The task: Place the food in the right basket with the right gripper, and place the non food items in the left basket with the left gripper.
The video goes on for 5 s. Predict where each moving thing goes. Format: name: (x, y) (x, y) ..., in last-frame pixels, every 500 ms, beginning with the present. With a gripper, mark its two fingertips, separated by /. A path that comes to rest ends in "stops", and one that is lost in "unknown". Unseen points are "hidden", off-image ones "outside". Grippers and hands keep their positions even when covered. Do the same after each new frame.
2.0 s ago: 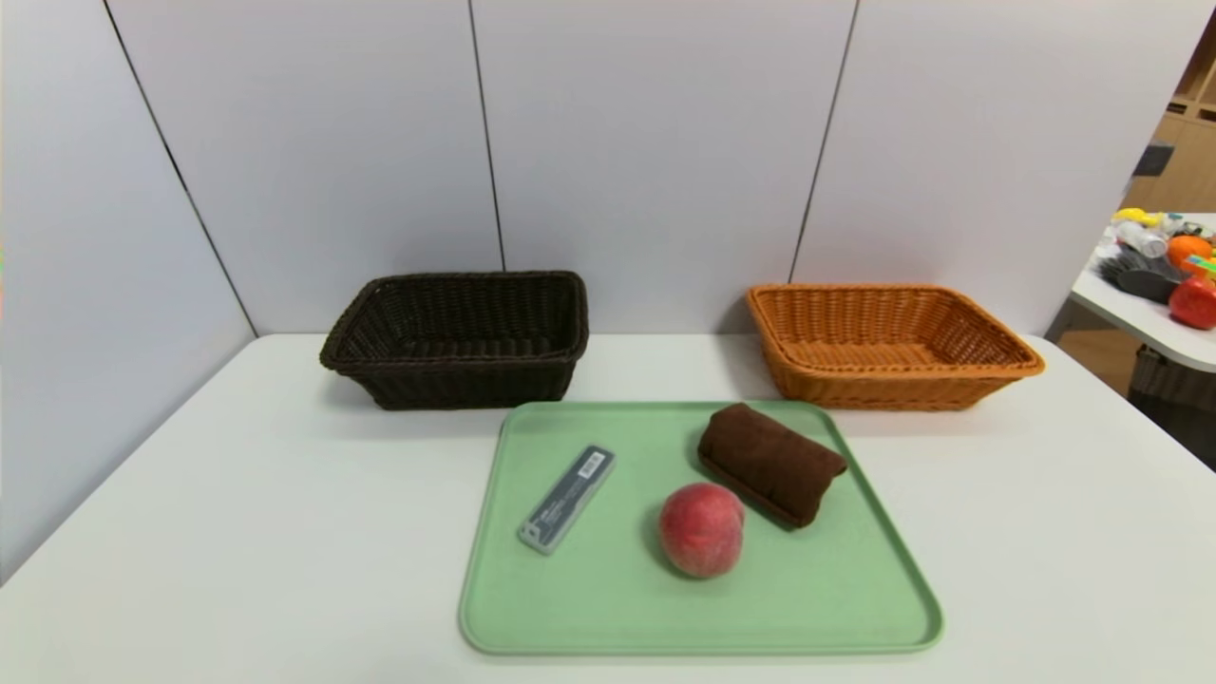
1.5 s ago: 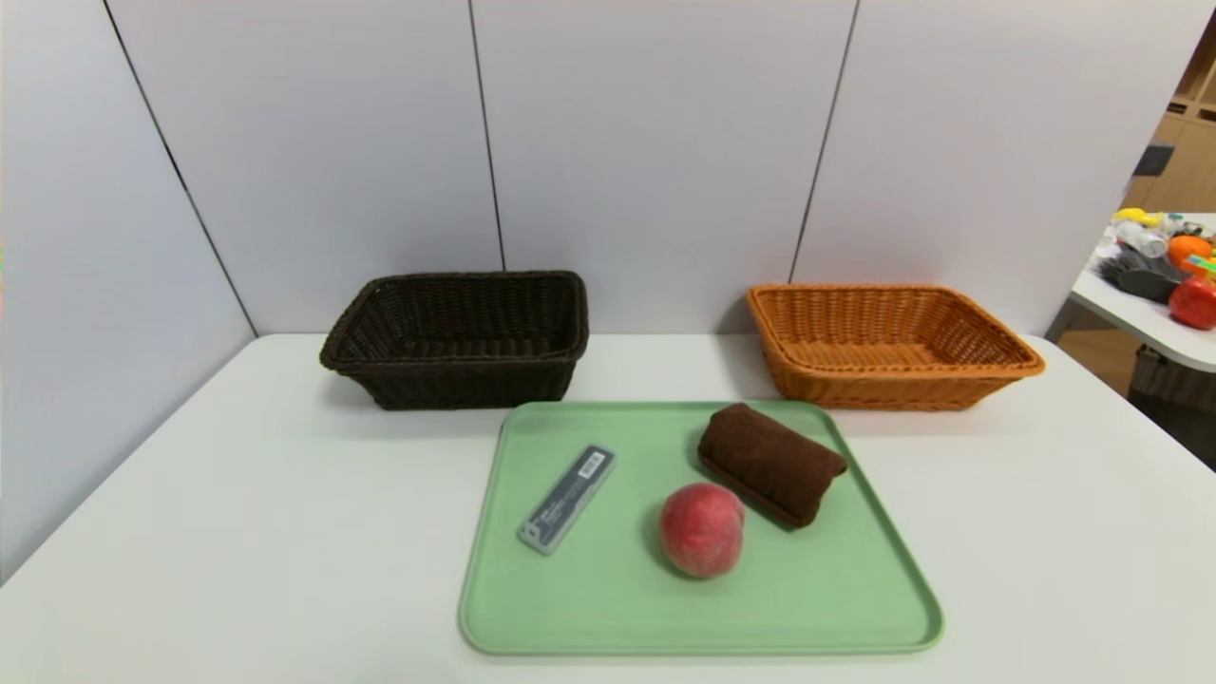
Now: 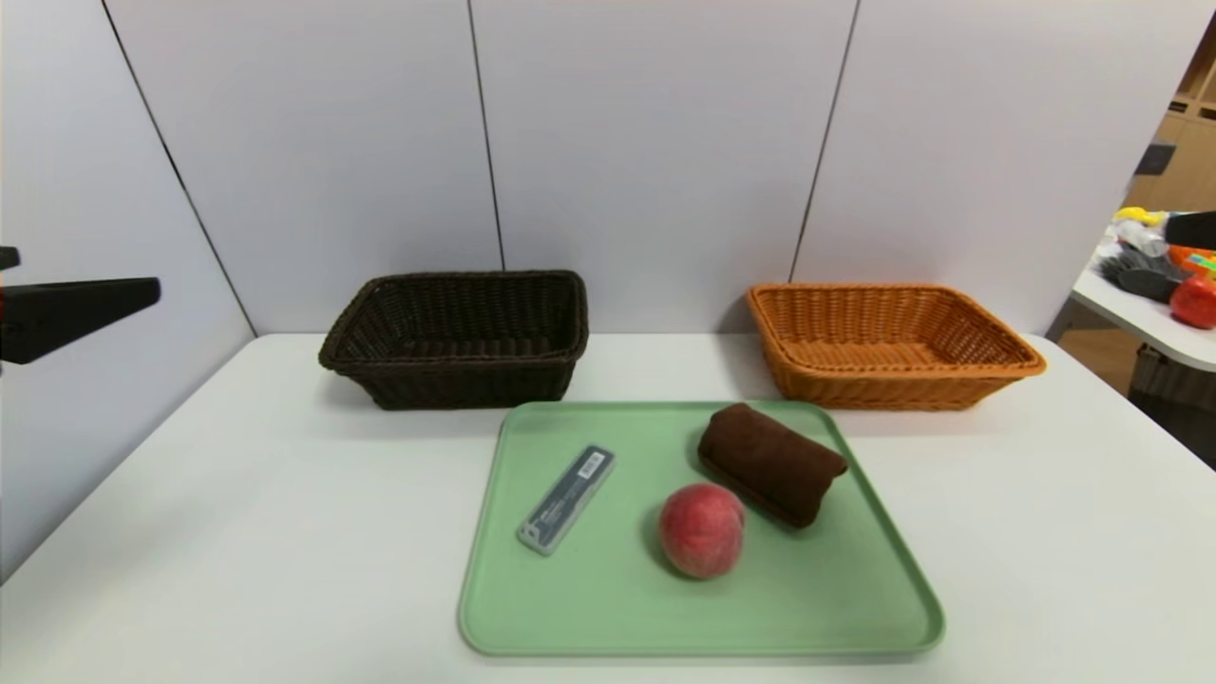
robot's left gripper: (18, 259)/(155, 281) (183, 336)/(301, 361) (216, 353)/(329, 381) (223, 360)/(335, 391) (228, 361)/(339, 393) (234, 363)/(344, 396) (235, 365)/(345, 399) (234, 371)/(343, 405) stops
robot's right gripper: (1154, 240)/outside (851, 319)/(970, 346) (749, 448)/(888, 480) (668, 494)/(805, 516) (650, 529)/(773, 546) (648, 536)/(765, 551) (644, 529)/(756, 545) (645, 529)/(755, 545) (645, 531)/(755, 546) (660, 538)/(731, 547) (662, 537)/(732, 545)

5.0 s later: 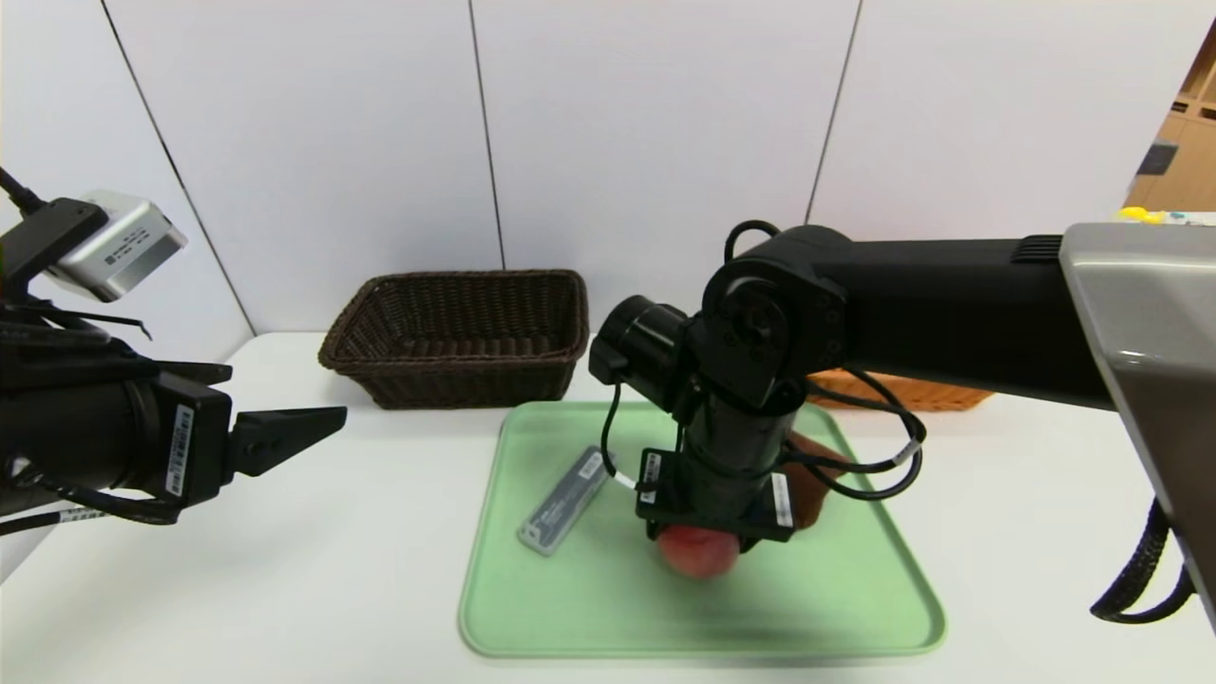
red peach: (697, 530) (722, 436) (810, 340) (902, 244) (884, 289) (882, 310) (885, 340) (915, 343) stops
robot's left gripper: (228, 372)/(338, 407) (225, 385)/(336, 421) (226, 390)/(336, 426) (228, 390)/(338, 429) (224, 392)/(335, 430) (224, 393)/(335, 431) (224, 389)/(335, 427) (216, 374)/(330, 411) (219, 377)/(332, 421) (269, 317)/(383, 360) (434, 341)/(536, 393)
robot's right gripper: (662, 537)/(732, 545) (683, 441)/(755, 449) (815, 231)/(880, 246) (879, 230)/(931, 251) (858, 280)/(903, 303) (851, 297)/(902, 322) (849, 290)/(914, 321) (884, 277)/(973, 283) (957, 311)/(1058, 293) (1019, 362)/(1132, 339) (1074, 399)/(1195, 371)

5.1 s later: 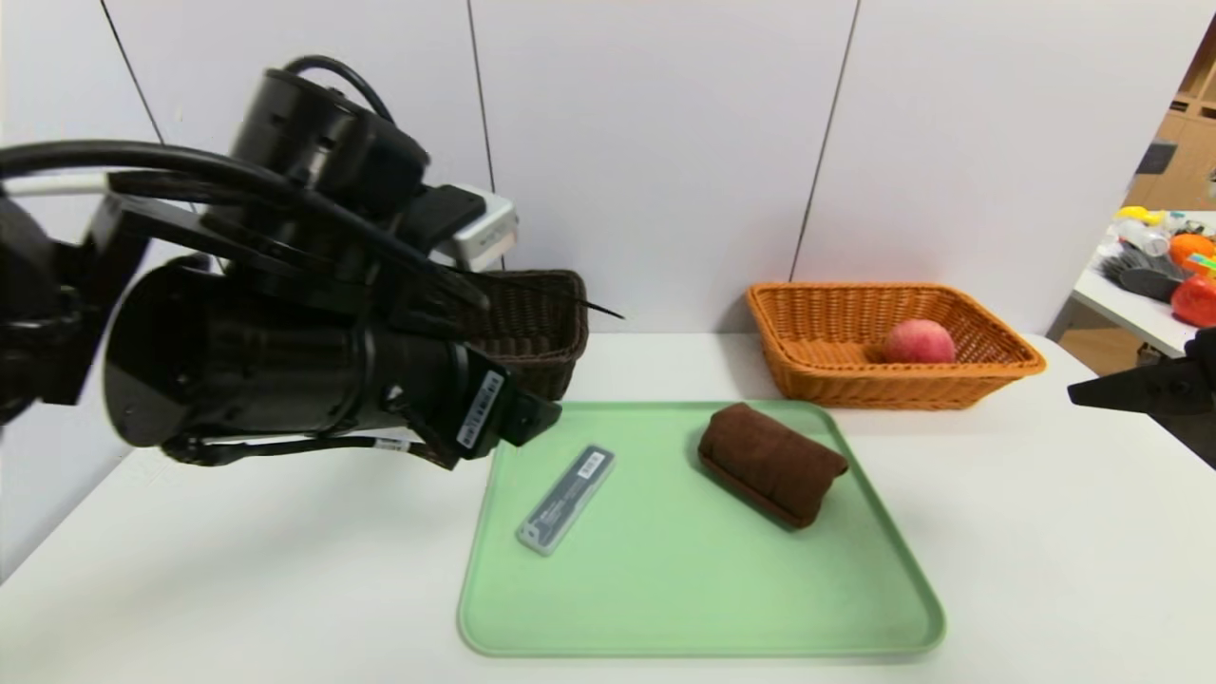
flat gray plastic case: (566, 498) (566, 498) (566, 498) (566, 498) (566, 498) (566, 498) (566, 498) (566, 498) (568, 498) (573, 495) (591, 432)
robot's left gripper: (452, 348)/(552, 401) (518, 402)/(609, 448) (525, 436)/(611, 483) (527, 455)/(609, 505) (524, 458)/(604, 505) (529, 453)/(609, 500) (537, 461)/(616, 508) (545, 468)/(608, 502) (563, 480)/(588, 494) (569, 477)/(594, 490) (593, 446)/(620, 460)
robot's right gripper: (1081, 399)/(1203, 371) (1117, 409)/outside (1128, 427)/outside (1135, 443)/outside (1134, 452)/outside (1132, 456)/outside (1131, 458)/outside (1124, 464)/outside (1127, 464)/outside (1128, 475)/outside (1126, 493)/outside

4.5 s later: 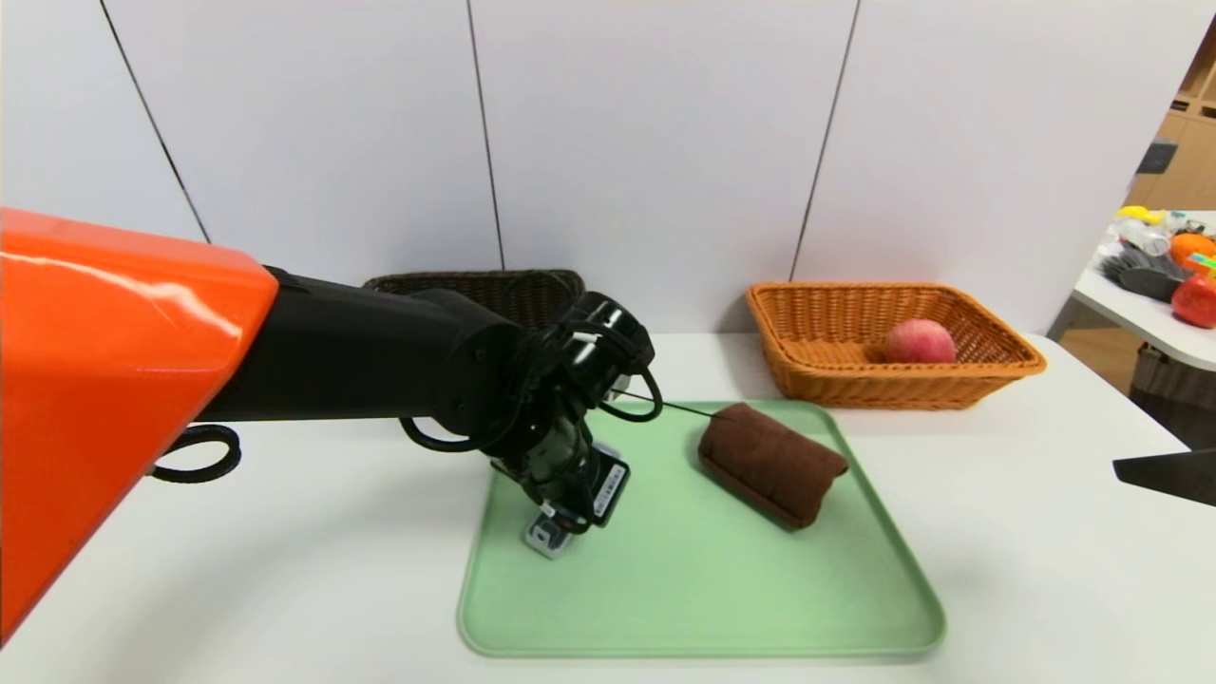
flat gray plastic case: (572, 500) (590, 437) (598, 378) (535, 347) (473, 317) (434, 302) (441, 319) (447, 330) (452, 341) (458, 352) hidden
robot's left gripper: (566, 477)/(592, 491) (592, 450)/(619, 464) (587, 342)/(618, 351) (486, 264)/(513, 265) (425, 280)/(450, 279) (422, 293)/(446, 292) (428, 312)/(451, 311) (428, 321)/(452, 319) (413, 321)/(466, 318) (435, 272)/(506, 273) (543, 243)/(638, 259)
robot's right gripper: (1128, 473)/outside (1127, 491)/outside (1128, 503)/outside (1132, 503)/outside (1132, 506)/outside (1136, 508)/outside (1147, 516)/outside (1147, 518)/outside (1144, 524)/outside stops

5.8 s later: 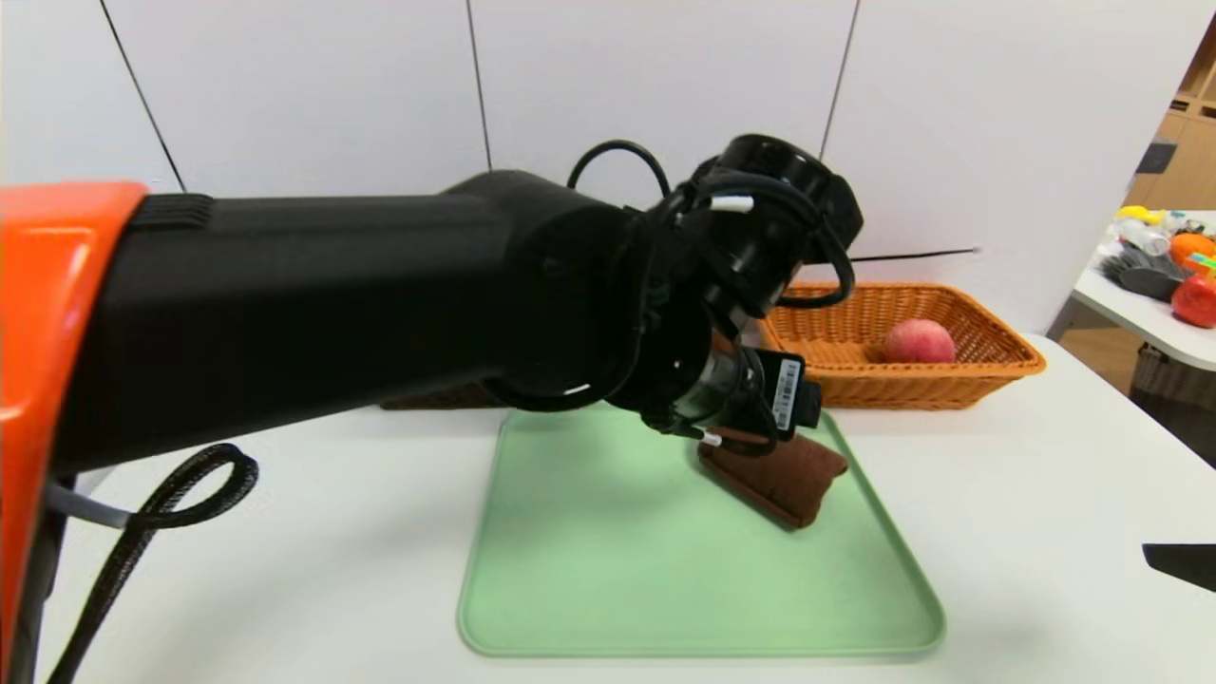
rolled brown towel: (771, 464) (771, 464) (771, 464) (771, 464) (771, 464) (771, 464) (771, 464) (771, 464) (770, 466) (769, 460) (722, 412)
robot's left gripper: (675, 376)/(791, 398) (684, 404)/(790, 421) (701, 414)/(804, 404) (708, 432)/(808, 426) (713, 436)/(809, 430) (716, 441)/(811, 437) (716, 450)/(809, 451) (715, 459)/(805, 460) (737, 458)/(783, 458) (744, 442)/(780, 442) (743, 409)/(782, 407)
robot's right gripper: (1160, 559)/outside (1165, 576)/outside (1174, 604)/outside (1196, 628)/outside (1212, 651)/outside (1214, 680)/outside stops

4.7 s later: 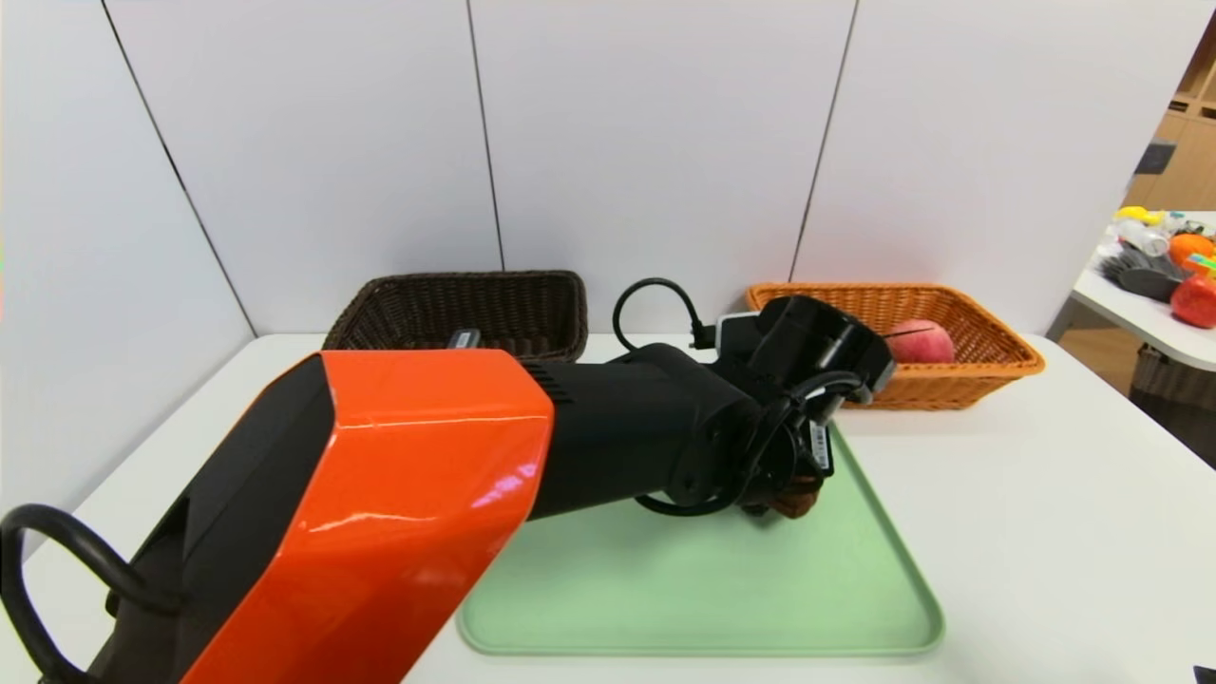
rolled brown towel: (769, 456) (681, 374) (593, 292) (519, 248) (495, 284) (500, 313) (504, 329) stops
robot's left gripper: (743, 429)/(780, 428) (743, 375)/(783, 371) (622, 254)/(663, 247) (478, 222)/(513, 221) (473, 262)/(504, 263) (480, 296)/(508, 298) (474, 306)/(519, 307) (462, 305)/(526, 307) (409, 236)/(495, 243) (230, 197)/(360, 212) outside/(54, 373)
robot's right gripper: (1210, 682)/outside outside outside (1213, 675)/outside outside outside outside outside outside outside outside

